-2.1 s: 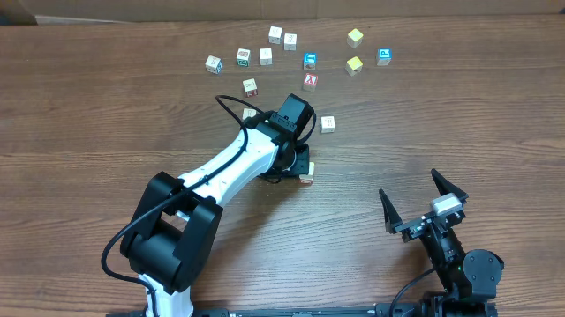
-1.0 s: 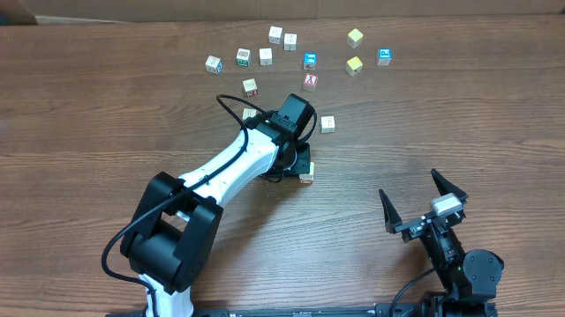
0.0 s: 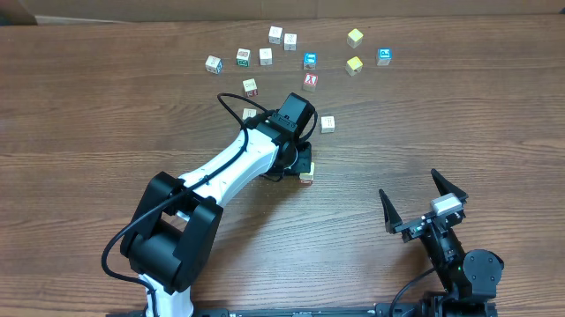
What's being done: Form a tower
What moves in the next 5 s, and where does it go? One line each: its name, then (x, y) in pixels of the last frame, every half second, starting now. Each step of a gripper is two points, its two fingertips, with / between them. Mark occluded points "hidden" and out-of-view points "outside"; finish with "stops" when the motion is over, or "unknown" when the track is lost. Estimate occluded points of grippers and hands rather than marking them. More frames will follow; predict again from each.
robot's left gripper: (296, 167)/(296, 167) (297, 168)/(298, 168) (289, 170)/(289, 170) (203, 126)/(207, 124) (125, 144)/(159, 119) stops
robot's right gripper: (383, 190)/(429, 171) (383, 190)/(429, 171) (383, 190)/(429, 171) (384, 189)/(430, 169) (380, 192)/(424, 170) (422, 132)/(476, 122) (417, 59)/(464, 61) (363, 108)/(407, 117) (318, 144)/(348, 148) (291, 164)/(322, 164) (290, 167)/(321, 165)

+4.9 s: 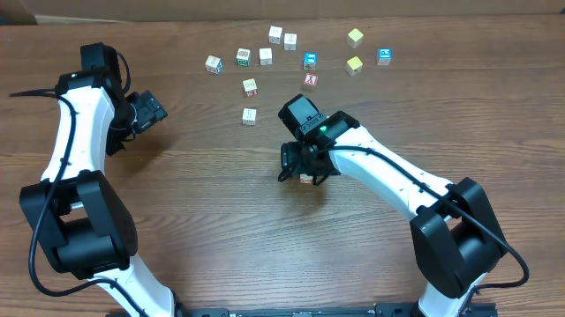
robot's right gripper: (290, 168)/(320, 166) (294, 176)/(322, 172) (302, 178)/(315, 176) (297, 178)/(320, 175) (298, 177)/(319, 174) (303, 175)/(316, 173) (299, 174)/(318, 170) (300, 170)/(318, 166) (304, 170)/(316, 167) (294, 162)/(323, 154) (331, 72)/(365, 72)

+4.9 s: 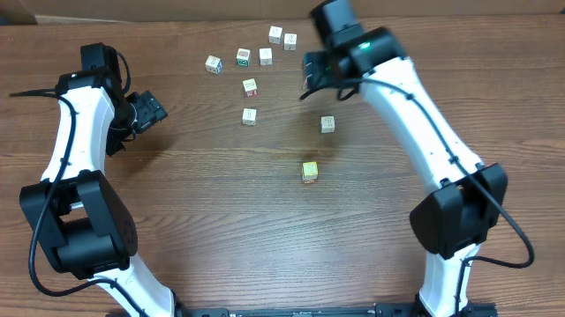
robot's right gripper: (317, 76)/(350, 74) (329, 105)/(359, 105) (319, 122)/(342, 121) (323, 121)/(339, 121) (324, 120)/(338, 119) (324, 123)/(337, 122) (324, 123)/(338, 122) (330, 120)/(338, 120) (344, 121)/(353, 121) (305, 148)/(314, 147) (298, 158)/(307, 157)

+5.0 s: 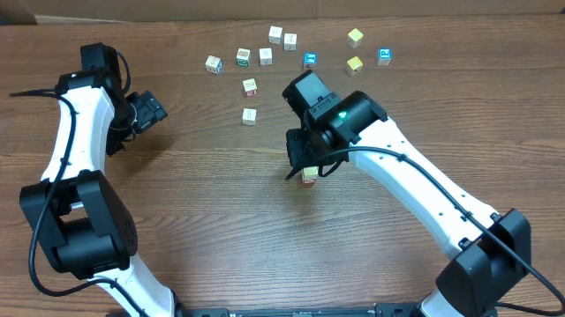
robot's right gripper: (298, 158)/(307, 157) (299, 167)/(308, 166) (306, 163)/(315, 162) (307, 162)/(315, 161) (306, 162)/(315, 160) (308, 161)/(317, 159) (308, 166)/(319, 164) (307, 165)/(318, 164) (305, 166)/(321, 164) (297, 158)/(334, 153) (364, 29)/(407, 35)

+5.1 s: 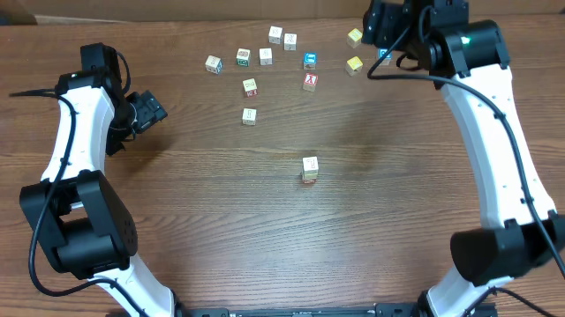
robot's right gripper: (368, 23)/(409, 29) (339, 52)/(374, 52) (339, 63)/(368, 62) (343, 59)/(362, 57) (338, 63)/(366, 59) (340, 71)/(360, 67) (342, 66)/(356, 63) (341, 66)/(357, 63) (347, 67)/(354, 66) (368, 59)/(376, 58) (360, 111)/(368, 110)

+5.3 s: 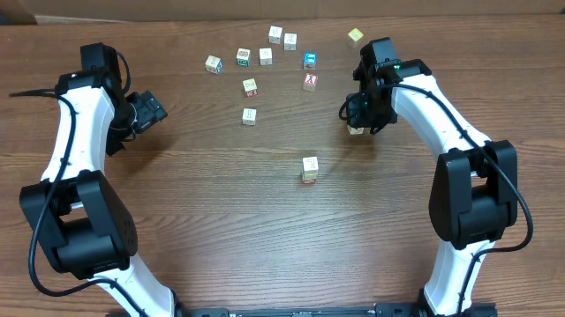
robot's right gripper: (353, 122)/(362, 121) (345, 121)/(368, 120) (342, 122)/(366, 121) (335, 129)/(357, 127) (338, 131)/(354, 130) (332, 131)/(361, 129) (340, 129)/(355, 128) (345, 132)/(354, 132) (352, 113)/(361, 112) (357, 116)/(367, 116) (336, 135)/(345, 136)

